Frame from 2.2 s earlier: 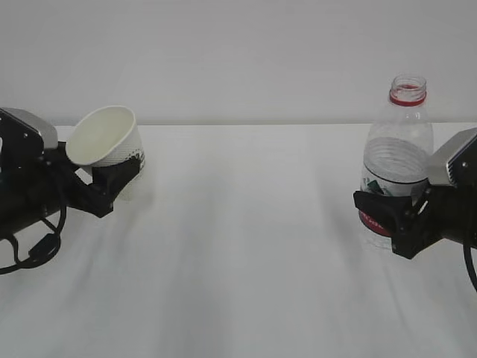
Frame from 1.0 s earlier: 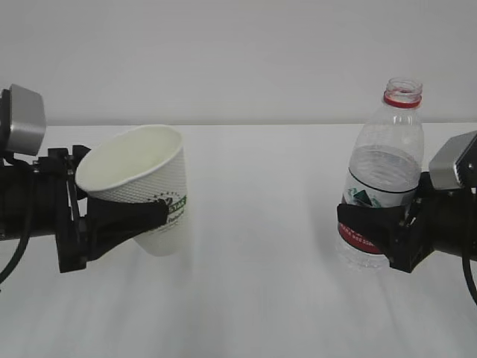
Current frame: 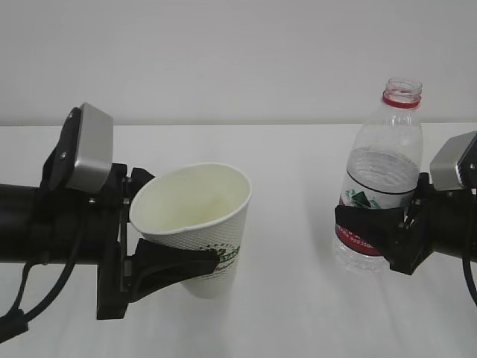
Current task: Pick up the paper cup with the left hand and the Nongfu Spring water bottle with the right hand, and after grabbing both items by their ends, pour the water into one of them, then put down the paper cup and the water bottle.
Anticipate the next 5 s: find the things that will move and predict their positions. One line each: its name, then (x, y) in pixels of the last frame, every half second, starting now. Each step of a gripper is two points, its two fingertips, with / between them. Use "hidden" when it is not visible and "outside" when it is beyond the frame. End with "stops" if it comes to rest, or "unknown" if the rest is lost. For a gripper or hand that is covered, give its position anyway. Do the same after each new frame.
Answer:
white paper cup: (195, 225) (217, 232) (239, 238) (241, 248) (241, 248) (242, 249) (245, 247) (245, 244) (246, 239) (259, 249) (266, 261)
clear plastic water bottle: (380, 179) (379, 178) (379, 177) (370, 162) (330, 134) (318, 110) (316, 105) (319, 93) (322, 82) (322, 83) (321, 91)
robot's left gripper: (200, 210)/(210, 255) (232, 227)/(241, 273) (239, 223)/(247, 269) (241, 232)/(247, 282) (241, 232)/(247, 282) (245, 232)/(250, 283) (247, 232)/(252, 283) (248, 224)/(253, 276) (250, 219)/(256, 269) (264, 232)/(267, 287) (266, 244)/(270, 298)
robot's right gripper: (342, 219)/(360, 197) (342, 219)/(360, 196) (341, 219)/(358, 194) (334, 205)/(350, 177) (296, 183)/(309, 151) (295, 154)/(306, 116) (296, 157)/(304, 116) (296, 145)/(304, 103) (300, 119)/(311, 73) stops

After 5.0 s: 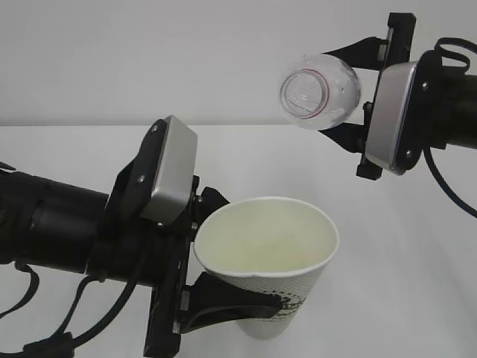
white paper cup: (266, 262) (266, 254) (267, 252) (268, 249) (268, 247) (269, 247) (270, 250) (270, 253) (270, 256) stops
clear plastic water bottle: (320, 92) (321, 100) (320, 103) (319, 106) (318, 109) stops
robot's left gripper: (265, 244)/(270, 298) (264, 236)/(272, 287) (266, 230)/(275, 279) (266, 230)/(275, 279) (267, 230)/(275, 279) (267, 230)/(276, 279) (268, 232)/(276, 282) (271, 240)/(277, 293) (271, 243)/(276, 296) (269, 242)/(275, 295) (268, 242)/(273, 293)

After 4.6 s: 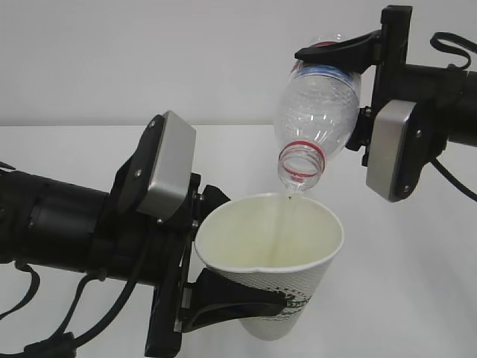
white paper cup: (269, 260) (268, 260) (268, 260) (268, 259) (268, 259) (268, 259) (269, 260) (271, 261) (271, 262) (272, 264) (275, 267)
robot's left gripper: (269, 242)/(274, 295) (268, 242)/(273, 293) (268, 242)/(273, 293) (267, 242)/(272, 292) (265, 241)/(271, 291) (266, 242)/(272, 292) (268, 243)/(274, 293) (270, 244)/(275, 295) (270, 244)/(275, 295) (273, 245)/(277, 298) (277, 248)/(280, 302)

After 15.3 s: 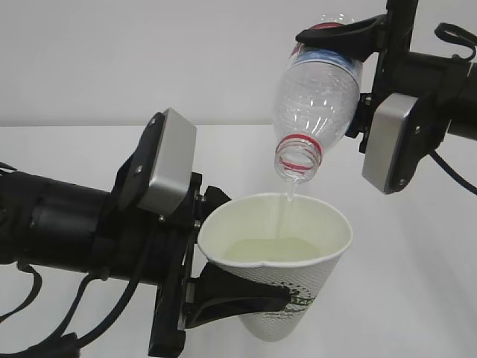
clear plastic water bottle: (318, 98) (318, 98) (318, 98) (318, 98) (318, 98) (319, 98) (319, 97) (319, 94) (321, 88) (322, 81) (324, 70)
robot's right gripper: (303, 93)/(305, 46) (303, 91)/(306, 45) (303, 91)/(306, 45) (304, 91)/(306, 45) (304, 91)/(306, 45) (304, 91)/(306, 45) (304, 89)/(306, 43) (304, 90)/(307, 43) (301, 90)/(308, 40) (299, 88)/(308, 36) (297, 88)/(309, 36)

